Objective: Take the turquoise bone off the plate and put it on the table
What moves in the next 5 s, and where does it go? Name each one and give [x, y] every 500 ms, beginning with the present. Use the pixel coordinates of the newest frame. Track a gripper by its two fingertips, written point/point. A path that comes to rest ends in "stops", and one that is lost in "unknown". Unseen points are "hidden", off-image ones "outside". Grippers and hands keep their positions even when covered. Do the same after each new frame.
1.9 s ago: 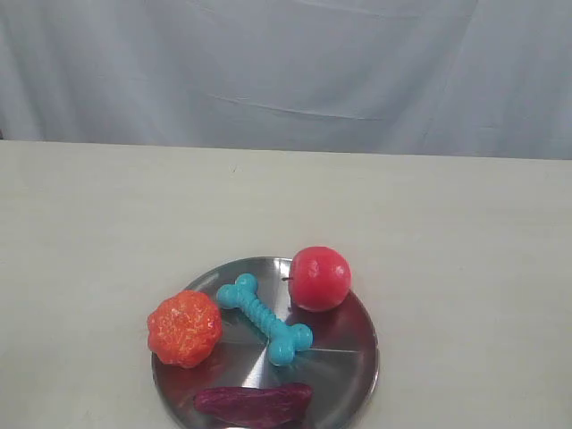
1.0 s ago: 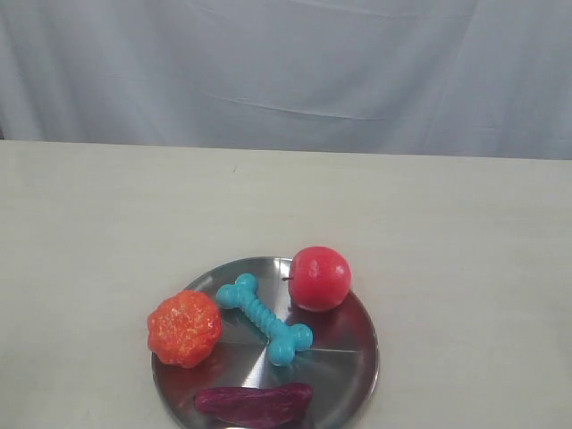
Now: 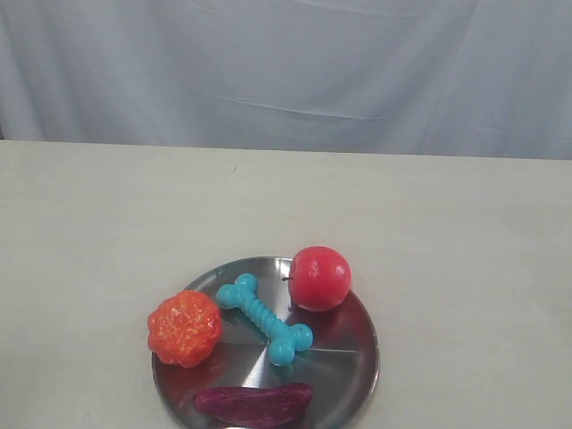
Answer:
turquoise toy bone: [264, 318] [264, 318] [264, 318] [264, 318] [264, 318] [264, 318] [264, 318] [264, 318] [264, 320] [265, 322] [278, 228]
robot's right gripper: outside outside [436, 49]/[436, 49] [329, 97]/[329, 97] [280, 224]/[299, 213] [247, 278]/[276, 258] [236, 304]/[264, 280] [238, 323]/[266, 300] [238, 330]/[265, 307] [244, 326]/[262, 311] [239, 235]/[261, 221]

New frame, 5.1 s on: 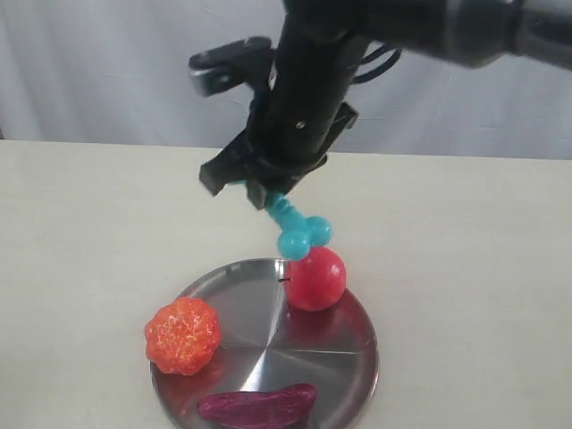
turquoise toy bone: [281, 209] [428, 97] [450, 191] [431, 217] [413, 243] [396, 264] [387, 265] stops
robot's right gripper: [252, 207]/[275, 194] [399, 87]/[427, 82] [424, 176]/[449, 169] [387, 258]/[406, 250] [379, 257]/[398, 250] [377, 253]/[397, 246] [374, 256]/[402, 246] [390, 167]/[390, 167] [487, 67]/[487, 67] outside outside

